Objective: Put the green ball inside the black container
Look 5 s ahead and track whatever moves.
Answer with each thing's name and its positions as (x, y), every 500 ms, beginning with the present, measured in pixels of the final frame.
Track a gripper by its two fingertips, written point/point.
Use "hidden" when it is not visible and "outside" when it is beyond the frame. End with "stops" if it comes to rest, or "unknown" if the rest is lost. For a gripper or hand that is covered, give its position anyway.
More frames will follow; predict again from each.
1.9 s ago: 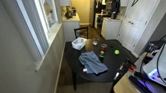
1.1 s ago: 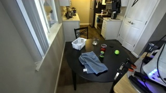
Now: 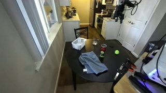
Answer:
gripper: (121, 23)/(117, 22) (124, 29)/(119, 28) (128, 31)/(121, 31) (126, 32)/(120, 32) (126, 32)/(120, 32) (118, 37)/(112, 37) (115, 41)/(109, 40) (117, 42)/(111, 42) (119, 43)/(113, 44) (119, 43)/(113, 44) (119, 48)/(113, 49)

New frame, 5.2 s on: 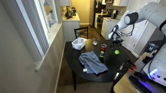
green tennis ball: (117, 52) (117, 52) (117, 52) (116, 52) (113, 50) (107, 48) (108, 46) (108, 43) (108, 40) (109, 42) (107, 43)
gripper: (119, 49)/(114, 50) (119, 50)/(114, 51) (120, 51)/(115, 52) (119, 52)/(115, 53) (115, 50)/(111, 51) (110, 48)/(106, 48) (110, 46)/(106, 46) (112, 44)/(108, 44) (110, 40)/(107, 40) (111, 42)/(107, 42) (109, 45)/(105, 44)

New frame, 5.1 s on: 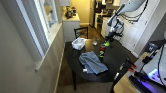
green tennis ball: (107, 44) (107, 44) (108, 43) (108, 42) (105, 42) (102, 42) (102, 42) (102, 43) (102, 46) (102, 47) (102, 47)
gripper: (109, 45)/(105, 44) (109, 45)/(105, 44) (110, 44)/(107, 43) (110, 43)/(107, 42) (106, 43)/(104, 41) (103, 44)/(101, 42) (103, 43)/(100, 42) (104, 44)/(101, 42) (105, 45)/(102, 43) (106, 45)/(102, 42) (107, 44)/(104, 42)

